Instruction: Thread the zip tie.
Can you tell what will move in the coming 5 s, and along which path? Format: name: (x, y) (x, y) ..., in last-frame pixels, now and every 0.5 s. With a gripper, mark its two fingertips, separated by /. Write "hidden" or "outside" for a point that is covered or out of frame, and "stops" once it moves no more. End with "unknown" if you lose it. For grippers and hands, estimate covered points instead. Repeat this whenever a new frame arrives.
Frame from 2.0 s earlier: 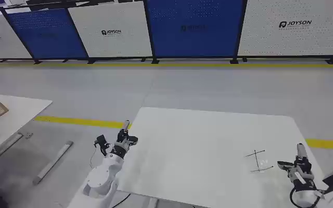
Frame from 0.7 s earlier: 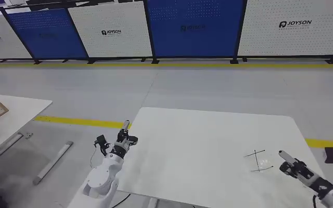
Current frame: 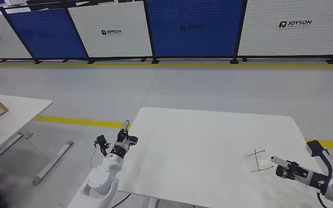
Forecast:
robot's right gripper: (272, 158)/(276, 168) (280, 160)/(290, 168) (268, 157)/(284, 165) (268, 157)/(284, 165) (266, 162)/(289, 165) (264, 162)/(287, 164) (260, 163)/(286, 168) (261, 163)/(287, 170) (260, 159)/(287, 171) (261, 159)/(290, 173) (259, 159)/(289, 174)

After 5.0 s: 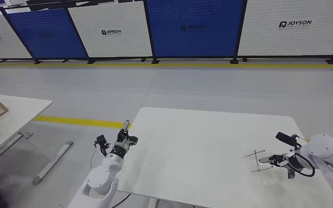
black zip tie: (262, 170) (262, 170) (262, 170) (263, 170) (263, 170) (263, 170) (262, 169) (266, 166) (266, 164) (253, 171) (241, 175)
robot's right gripper: (259, 159)/(289, 174) (261, 160)/(289, 174) (266, 165)/(280, 172) (267, 165)/(277, 170) (268, 166)/(275, 169) (269, 165)/(275, 168) (271, 166)/(272, 166) (275, 162)/(275, 162) (276, 161)/(276, 161) (272, 151)/(272, 151) (254, 169)/(254, 169)

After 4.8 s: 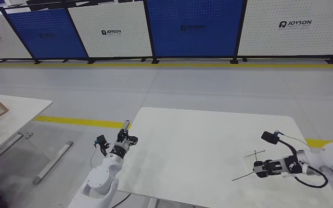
black zip tie: (245, 176) (235, 173) (229, 172) (226, 166) (221, 151) (221, 139) (220, 137) (219, 138) (219, 139) (218, 139) (215, 141)
robot's right gripper: (253, 170)/(254, 170) (249, 169)/(249, 170) (238, 166)/(238, 166) (236, 166)/(236, 166) (230, 145)/(231, 145) (231, 139)/(231, 139) (231, 136)/(231, 136) (232, 135)/(232, 135) (229, 137)/(229, 137) (230, 134)/(230, 134) (222, 141)/(222, 141)

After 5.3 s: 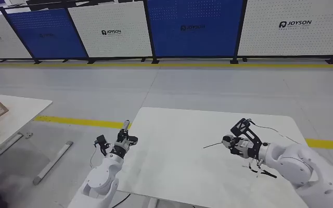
black zip tie: (214, 145) (206, 144) (203, 147) (204, 137) (208, 136) (208, 136) (201, 136) (194, 135) (191, 136) (190, 139) (189, 141)
robot's left gripper: (134, 136)/(127, 118) (134, 136)/(127, 118) (134, 136)/(127, 118) (134, 136)/(127, 118) (134, 136)/(127, 118) (160, 155)/(158, 132) (163, 160)/(158, 135) (163, 140)/(154, 114) (166, 145)/(159, 119) (175, 151)/(167, 123) (182, 155)/(173, 126)
robot's right gripper: (222, 141)/(222, 141) (213, 140)/(214, 140) (211, 143)/(211, 143) (213, 134)/(213, 134) (215, 134)/(215, 133) (215, 134)/(215, 133) (214, 133)/(214, 133) (196, 132)/(196, 132) (197, 133)/(197, 132) (197, 133)/(197, 133) (191, 139)/(191, 139)

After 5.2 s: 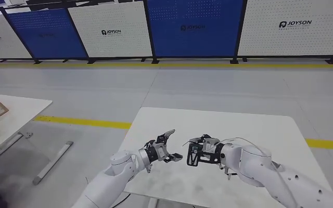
black zip tie: (189, 141) (189, 141) (189, 141) (188, 142) (188, 142) (186, 140) (184, 140) (184, 141) (181, 139) (182, 141) (184, 144)
robot's left gripper: (182, 155)/(174, 127) (187, 154)/(179, 126) (191, 154)/(181, 125) (191, 146)/(186, 131) (189, 140)/(189, 139) (187, 138)/(187, 138) (183, 136)/(183, 135) (183, 138)/(183, 137) (179, 133)/(179, 133) (181, 136)/(181, 136) (183, 138)/(183, 138)
robot's right gripper: (191, 139)/(191, 139) (191, 139)/(191, 139) (191, 139)/(191, 139) (191, 139)/(191, 139) (191, 139)/(191, 139) (190, 141)/(191, 140) (200, 152)/(213, 125) (202, 155)/(219, 131) (201, 155)/(215, 142) (206, 152)/(212, 153) (205, 155)/(211, 157)

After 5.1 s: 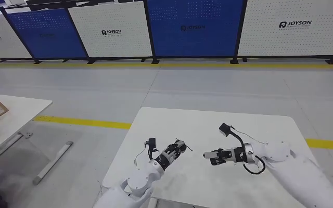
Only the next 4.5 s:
black zip tie: (184, 144) (185, 145) (186, 146) (186, 146) (186, 146) (187, 146) (187, 148) (189, 150) (191, 152) (196, 155)
robot's left gripper: (184, 140)/(184, 139) (185, 141)/(185, 141) (185, 140)/(185, 140) (187, 142)/(187, 142) (186, 142)/(186, 141) (186, 141)/(186, 141) (187, 143)/(187, 143) (188, 146)/(188, 142) (188, 156)/(185, 136) (188, 161)/(187, 140)
robot's right gripper: (204, 155)/(210, 159) (202, 154)/(207, 161) (196, 154)/(202, 161) (193, 152)/(199, 160) (193, 148)/(198, 158) (192, 150)/(196, 157) (192, 153)/(192, 155) (193, 156)/(193, 156) (194, 156)/(194, 156) (201, 161)/(201, 161)

